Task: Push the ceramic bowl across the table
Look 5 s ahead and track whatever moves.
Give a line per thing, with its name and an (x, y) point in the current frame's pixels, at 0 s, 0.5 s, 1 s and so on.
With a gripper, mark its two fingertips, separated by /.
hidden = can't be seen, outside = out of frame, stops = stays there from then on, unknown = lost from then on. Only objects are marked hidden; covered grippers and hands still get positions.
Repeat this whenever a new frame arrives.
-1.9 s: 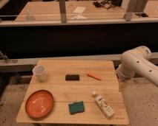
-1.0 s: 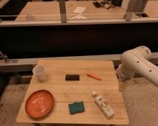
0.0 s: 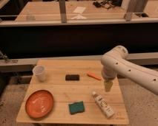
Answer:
robot's right gripper: (108, 90)/(103, 73) (97, 91)/(92, 74) (92, 91)/(86, 75) (87, 92)/(81, 76) (83, 93)/(75, 77) (79, 93)/(71, 78) (77, 94)/(69, 79) (76, 94)/(68, 80) (75, 94)/(66, 80) (74, 95)/(65, 81) (73, 95)/(64, 82)

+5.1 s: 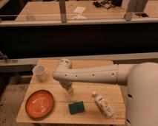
robot's right gripper: (73, 95)/(63, 82) (72, 95)/(62, 82) (71, 95)/(62, 83) (71, 96)/(61, 83) (70, 96)/(60, 84) (70, 96)/(59, 84) (70, 96)/(59, 85) (70, 96)/(58, 85) (70, 96)/(58, 86) stops

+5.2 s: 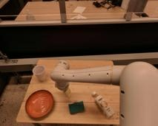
robot's right gripper: (70, 97)/(57, 87) (70, 97)/(57, 87) (70, 97)/(57, 88) (70, 97)/(57, 88) (70, 98)/(56, 89) (70, 98)/(56, 89) (69, 98)/(55, 90) (70, 99)/(56, 90) (70, 99)/(55, 91) (68, 98)/(58, 93) (68, 98)/(58, 93)

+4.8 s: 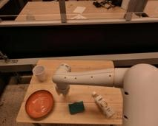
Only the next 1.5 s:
robot's right gripper: (68, 98)/(58, 93) (65, 98)/(59, 95) (63, 98)/(59, 96) (61, 98)/(57, 97)

